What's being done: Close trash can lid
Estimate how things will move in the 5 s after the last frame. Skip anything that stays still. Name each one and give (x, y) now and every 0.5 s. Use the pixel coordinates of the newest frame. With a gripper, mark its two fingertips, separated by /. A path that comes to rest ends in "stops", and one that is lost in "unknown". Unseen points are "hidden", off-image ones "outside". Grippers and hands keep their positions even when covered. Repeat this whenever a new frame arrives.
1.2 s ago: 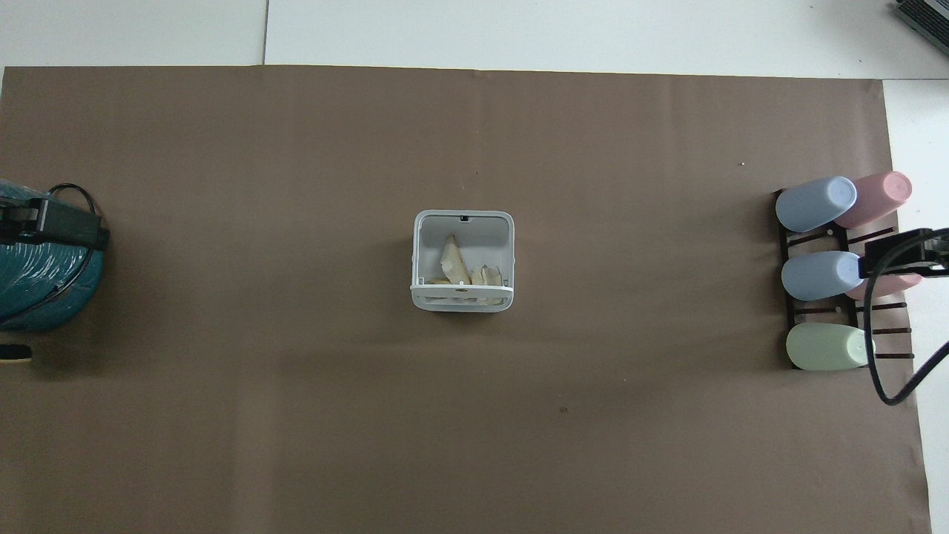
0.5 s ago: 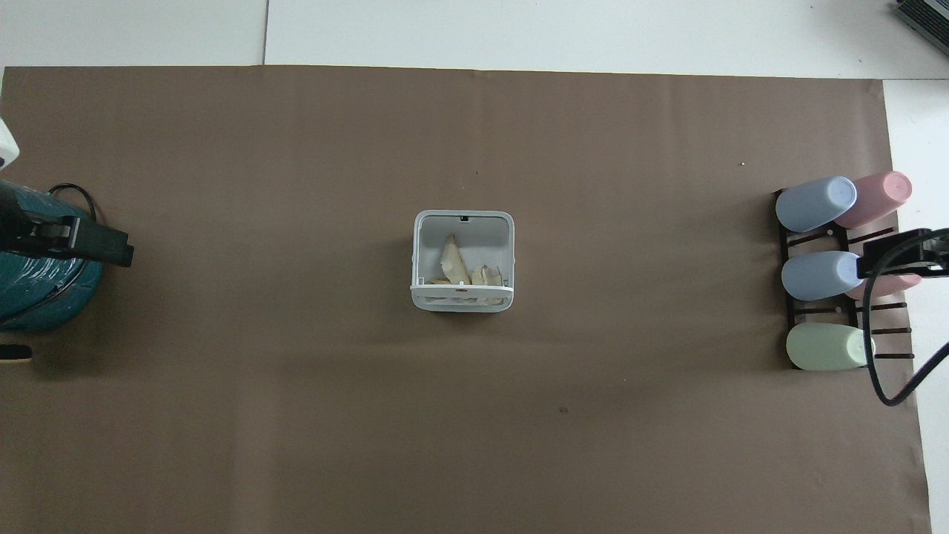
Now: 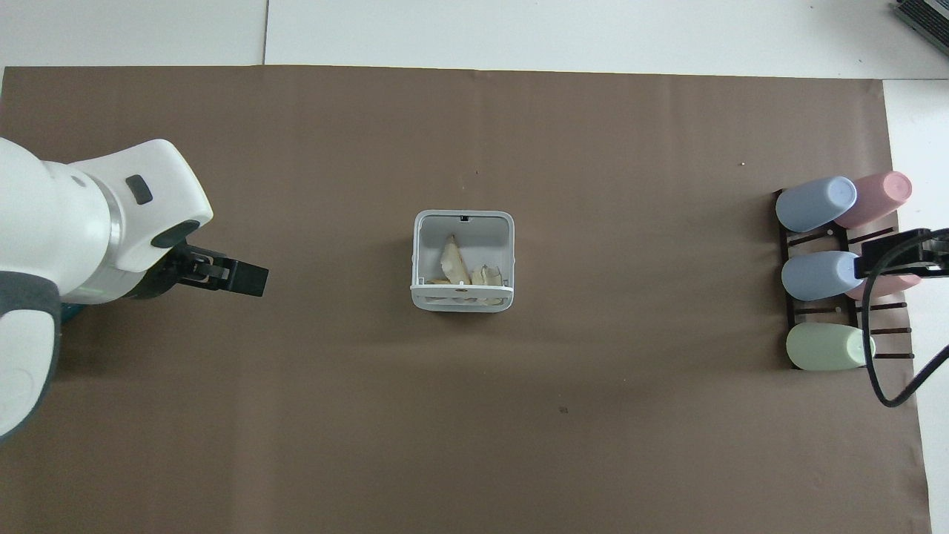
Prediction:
white trash can lid: (463, 297) (463, 297) (463, 297) (463, 297) (463, 297) (463, 291) (463, 278) (463, 265) stops
robot's left gripper: (251, 278)/(173, 260) (356, 313)/(282, 295) (411, 321)/(370, 311) (435, 308)/(429, 306) (449, 303)/(448, 303) (456, 286)/(455, 286) (456, 265)/(455, 265) (458, 252)/(457, 252) (468, 244)/(467, 244) (469, 240)/(468, 240) (451, 240)/(442, 238)

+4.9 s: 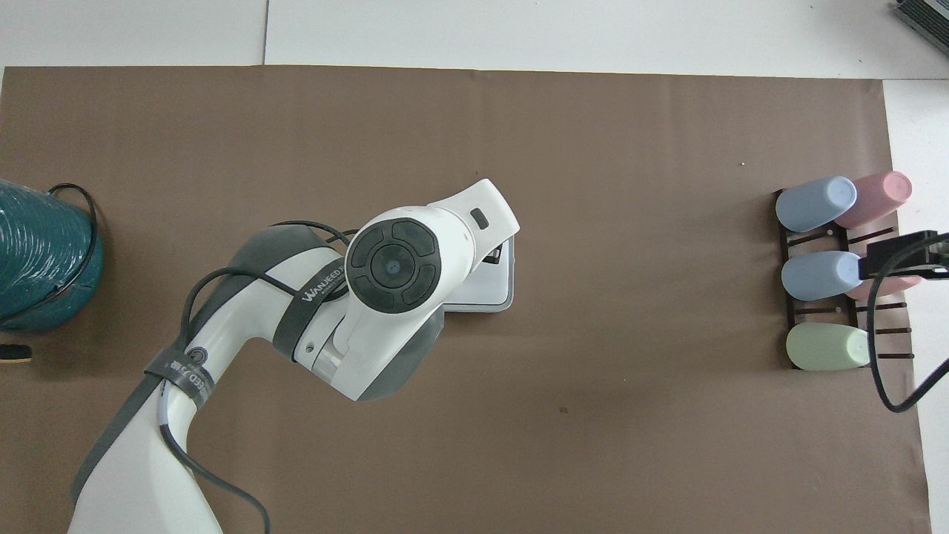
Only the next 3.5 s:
robot's left gripper: (462, 238)/(457, 237) (404, 231)/(379, 228) (276, 237)/(205, 225) (168, 239)/(92, 228) (96, 233)/(16, 228) (43, 223)/outside (57, 225)/outside (60, 225)/outside

